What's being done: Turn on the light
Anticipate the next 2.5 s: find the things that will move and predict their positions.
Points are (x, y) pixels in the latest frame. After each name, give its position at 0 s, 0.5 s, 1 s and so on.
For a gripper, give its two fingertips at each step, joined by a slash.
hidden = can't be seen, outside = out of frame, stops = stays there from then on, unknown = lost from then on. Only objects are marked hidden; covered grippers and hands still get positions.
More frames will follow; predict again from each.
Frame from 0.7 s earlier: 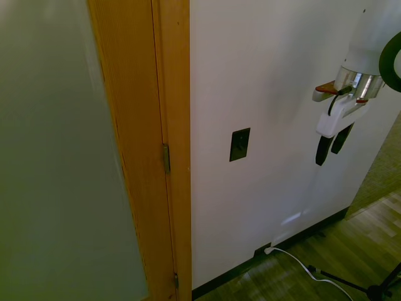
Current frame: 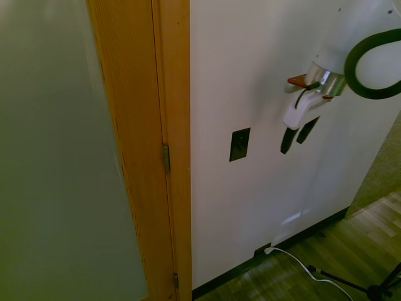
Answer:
robot gripper: (283, 154)/(299, 143) (245, 157)/(263, 151) (232, 158)/(249, 154) (236, 154)/(246, 153) (238, 151)/(244, 151) (240, 151)/(244, 152)

